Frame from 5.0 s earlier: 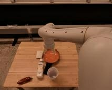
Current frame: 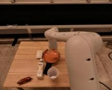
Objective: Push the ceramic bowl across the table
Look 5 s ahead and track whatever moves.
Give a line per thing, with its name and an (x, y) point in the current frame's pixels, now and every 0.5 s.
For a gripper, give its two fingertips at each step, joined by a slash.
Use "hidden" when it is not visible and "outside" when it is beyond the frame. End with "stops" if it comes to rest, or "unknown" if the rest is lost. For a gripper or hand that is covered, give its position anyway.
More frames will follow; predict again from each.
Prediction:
orange ceramic bowl: (51, 56) (51, 56) (51, 56) (51, 56) (51, 56) (52, 56) (52, 56) (54, 56) (56, 56) (58, 56) (60, 56)
robot's right gripper: (48, 53)/(57, 52) (49, 53)/(58, 52) (49, 52)/(58, 51) (49, 52)/(58, 51) (48, 54)/(57, 53) (49, 55)/(58, 54) (51, 56)/(60, 55) (53, 56)/(61, 56) (55, 56)/(63, 56) (57, 56)/(66, 57) (59, 55)/(68, 57)

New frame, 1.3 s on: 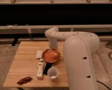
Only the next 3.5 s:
orange ceramic bowl: (51, 56) (51, 56) (52, 56) (52, 56) (53, 56) (55, 56) (57, 56) (59, 56)
robot's right gripper: (49, 52)/(58, 51) (49, 53)/(57, 52) (48, 55)/(57, 54) (51, 55)/(59, 55) (52, 56)/(61, 56) (54, 56)/(62, 56) (56, 56)/(65, 57) (58, 56)/(67, 57)

